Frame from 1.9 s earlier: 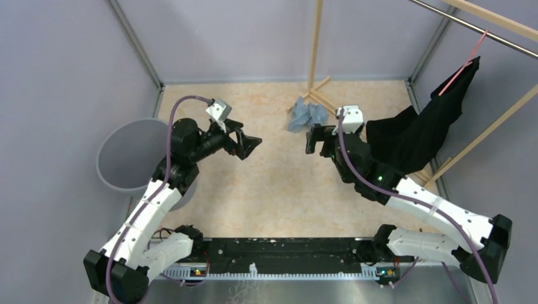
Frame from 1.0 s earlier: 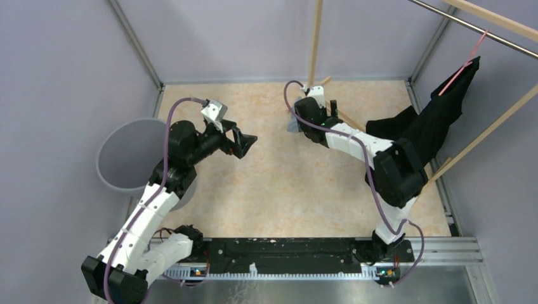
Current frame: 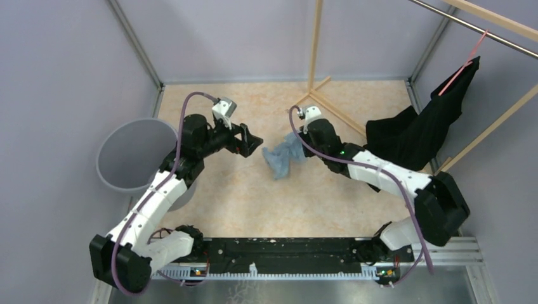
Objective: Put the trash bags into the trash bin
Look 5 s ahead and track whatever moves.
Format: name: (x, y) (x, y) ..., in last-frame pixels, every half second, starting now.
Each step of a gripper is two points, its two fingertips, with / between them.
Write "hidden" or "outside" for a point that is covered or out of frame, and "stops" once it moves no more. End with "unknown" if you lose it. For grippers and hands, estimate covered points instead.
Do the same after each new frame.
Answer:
light blue plastic trash bag: (283, 155) (282, 163) (290, 158) (292, 149) (281, 141) (278, 146) (280, 148) (283, 150) (289, 140) (291, 142) (297, 144)
robot's left gripper: (244, 129)/(262, 139) (268, 155)/(286, 164) (260, 153)/(280, 159) (267, 157)/(267, 157) (240, 127)/(240, 127) (250, 135)/(250, 135) (253, 136)/(253, 136) (254, 137)/(254, 137) (251, 136)/(252, 136) (241, 127)/(260, 137) (243, 128)/(262, 136)
robot's right gripper: (304, 142)/(304, 142) (298, 152)/(298, 152) (307, 148)/(307, 148) (321, 141)/(321, 141) (327, 153)/(329, 153) (317, 155)/(333, 152) (296, 156)/(307, 153) (293, 155)/(297, 153) (311, 138)/(311, 138) (308, 142)/(308, 142) (306, 142)/(306, 142)

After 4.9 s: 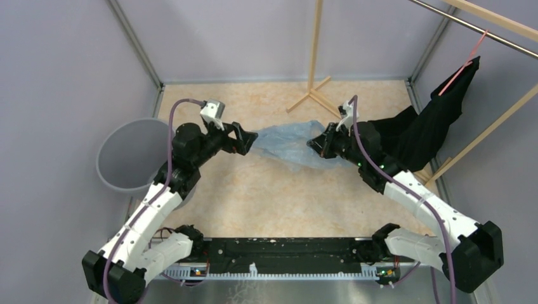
light blue plastic trash bag: (298, 144) (295, 143) (289, 151) (280, 161) (277, 171) (287, 174) (297, 168) (298, 166) (299, 166) (307, 163) (309, 154)
robot's left gripper: (236, 126)/(257, 133) (260, 148)/(274, 153) (261, 144)/(261, 144) (263, 148)/(263, 148) (259, 178)/(259, 178) (268, 161)/(277, 154) (240, 142)/(261, 146) (239, 142)/(258, 144) (244, 146)/(254, 145) (258, 149)/(258, 149) (260, 149)/(260, 149)
robot's right gripper: (308, 142)/(308, 142) (290, 139)/(290, 139) (288, 153)/(288, 153) (308, 160)/(309, 160) (302, 164)/(302, 164) (318, 164)/(318, 164) (324, 155)/(333, 154) (304, 155)/(322, 151) (293, 157)/(309, 153) (261, 152)/(280, 149) (278, 139)/(278, 139)

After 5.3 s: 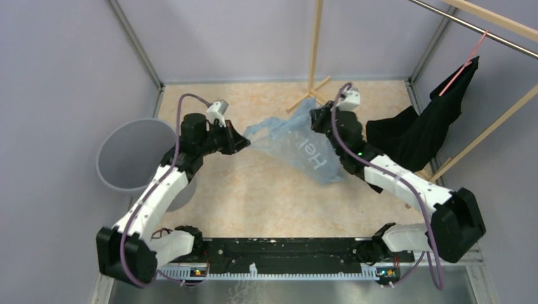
light blue plastic trash bag: (303, 143) (252, 141) (247, 172) (253, 177) (254, 178) (255, 177) (257, 176) (279, 166) (280, 160) stops
robot's left gripper: (249, 141)/(249, 141) (220, 97)/(220, 97) (304, 155)/(304, 155) (303, 169)/(314, 176) (262, 165)/(282, 178) (260, 175)/(281, 184) (255, 174)/(277, 178) (279, 168)/(298, 169) (235, 140)/(257, 142) (219, 158)/(232, 156) (220, 157)/(231, 155)
robot's right gripper: (309, 111)/(309, 111) (272, 117)/(275, 117) (308, 143)/(324, 142) (321, 154)/(338, 153) (305, 169)/(321, 163) (297, 168)/(312, 163) (298, 172)/(298, 172) (319, 166)/(319, 166) (320, 167)/(320, 167) stops

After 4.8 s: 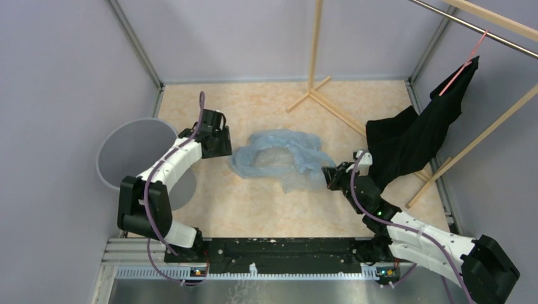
light blue plastic trash bag: (282, 160) (282, 160) (280, 154) (274, 121) (274, 62) (271, 132) (277, 125) (273, 111) (293, 122) (273, 137) (262, 136)
robot's left gripper: (214, 155)/(228, 153) (229, 163)/(238, 162) (242, 162)/(242, 162) (238, 115)/(238, 115) (221, 91)/(221, 91) (237, 93)/(237, 93) (245, 151)/(245, 151) (212, 94)/(212, 94) (245, 129)/(245, 129) (235, 138)/(235, 138) (200, 102)/(200, 102)
robot's right gripper: (323, 167)/(323, 167) (323, 167)/(323, 167) (322, 167)/(322, 167) (304, 129)/(304, 129) (324, 79)/(324, 79) (291, 105)/(291, 105) (293, 163)/(293, 163) (333, 105)/(333, 105) (316, 155)/(316, 155) (307, 153)/(307, 153) (321, 96)/(321, 96)

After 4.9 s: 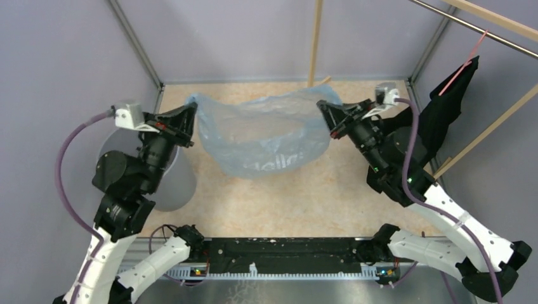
light blue plastic trash bag: (263, 133) (252, 154) (255, 151) (271, 154) (271, 159) (271, 161) (278, 156) (305, 156) (314, 154) (326, 157) (362, 153)
grey round trash bin: (145, 163) (145, 163) (145, 163) (145, 163) (145, 163) (145, 163) (145, 163) (145, 164) (165, 157) (230, 151) (265, 151)
robot's left gripper: (199, 102)/(199, 102) (227, 123)/(227, 123) (259, 112)/(259, 112) (257, 119)/(257, 119) (265, 130)/(265, 130) (270, 136)/(270, 136) (206, 117)/(234, 115) (166, 148)/(191, 145) (191, 138)/(191, 138) (262, 145)/(262, 145) (300, 162)/(300, 162)
robot's right gripper: (317, 101)/(317, 101) (298, 133)/(298, 133) (290, 128)/(290, 128) (257, 148)/(263, 139) (254, 143)/(269, 136) (261, 142)/(263, 141) (280, 134)/(280, 134) (304, 128)/(304, 128) (315, 127)/(315, 127) (338, 128)/(338, 128) (391, 124)/(391, 124)

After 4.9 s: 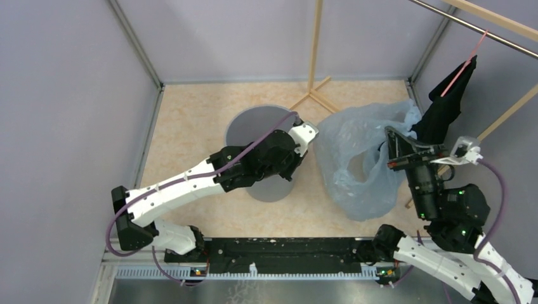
light blue plastic trash bag: (365, 157) (340, 130) (292, 106) (256, 99) (279, 114) (277, 131) (279, 141) stops
robot's left gripper: (299, 162)/(299, 162) (289, 155)/(304, 174) (241, 148)/(260, 172) (202, 148)/(225, 163) (216, 94)/(250, 98) (261, 129)/(281, 138) (259, 141)/(282, 152) (260, 136)/(283, 147) (234, 121)/(258, 138) (269, 141)/(280, 150) (267, 153)/(277, 157)
robot's right gripper: (388, 125)/(388, 125) (367, 82)/(367, 82) (274, 36)/(274, 36) (289, 86)/(289, 86) (314, 97)/(314, 97) (309, 107)/(309, 107) (276, 115)/(276, 115) (292, 108)/(292, 108) (289, 109)/(289, 109) (289, 110)/(289, 110) (279, 115)/(279, 115)

